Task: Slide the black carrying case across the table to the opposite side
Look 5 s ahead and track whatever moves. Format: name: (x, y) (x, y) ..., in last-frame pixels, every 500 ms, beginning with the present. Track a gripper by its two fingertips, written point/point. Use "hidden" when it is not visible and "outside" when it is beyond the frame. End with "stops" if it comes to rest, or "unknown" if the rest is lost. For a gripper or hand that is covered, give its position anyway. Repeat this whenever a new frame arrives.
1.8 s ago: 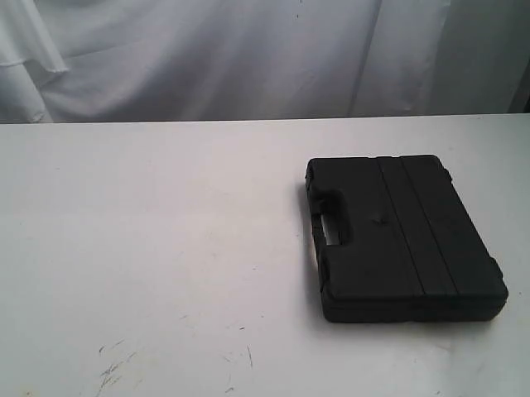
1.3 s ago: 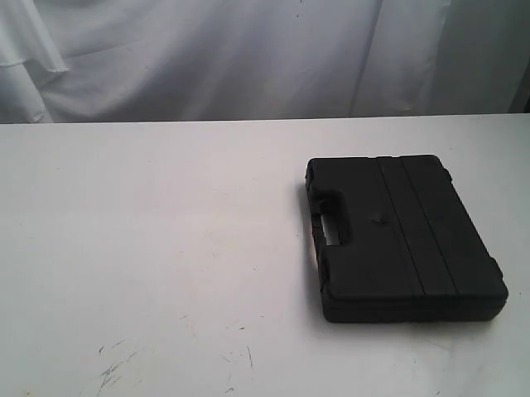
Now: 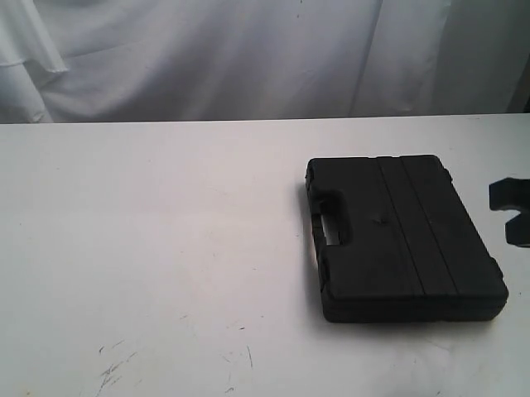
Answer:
black carrying case: (402, 237) (402, 237) (401, 238) (401, 238) (401, 238) (339, 250) (291, 248) (260, 248) stops
robot's right gripper: (519, 233)/(519, 233) (425, 194)/(425, 194) (321, 212)/(321, 212) (302, 224)/(328, 225) (309, 248)/(320, 247) (249, 256)/(261, 255) (205, 245)/(217, 245) (176, 249)/(188, 250) (167, 246)/(191, 248) (188, 216)/(205, 216) (185, 149)/(185, 149)

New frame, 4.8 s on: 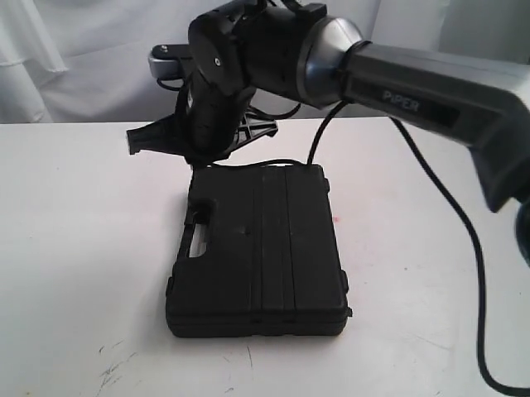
robot's right gripper: (193, 166)/(193, 166) (197, 130)/(197, 130) (250, 70)/(250, 70) (395, 75)/(395, 75) outside outside outside outside outside stops

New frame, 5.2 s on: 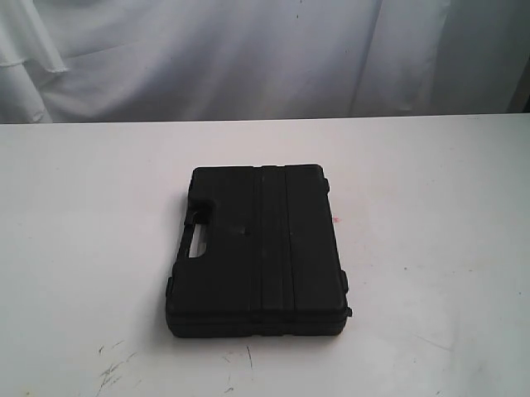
black carrying case: (258, 250) (258, 250) (258, 250) (258, 250) (258, 250) (258, 250) (258, 250) (258, 250) (258, 250) (233, 253) (158, 256)
robot's left gripper: outside outside outside outside (78, 186)/(78, 186) (157, 203)/(157, 203) (165, 232)/(191, 230) (173, 241)/(205, 238) (184, 253)/(197, 251) (170, 254)/(181, 253) (83, 259)/(95, 260)

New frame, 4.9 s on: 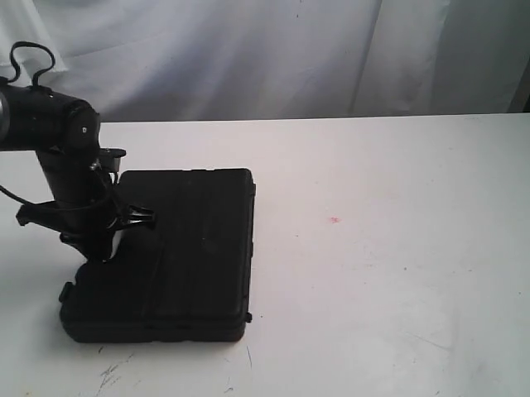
black carrying case: (169, 255) (114, 259) stops
robot's left gripper: (99, 258)/(110, 258) (41, 262)/(52, 263) (25, 257)/(52, 260) (6, 157)/(8, 157) outside outside outside outside outside outside outside

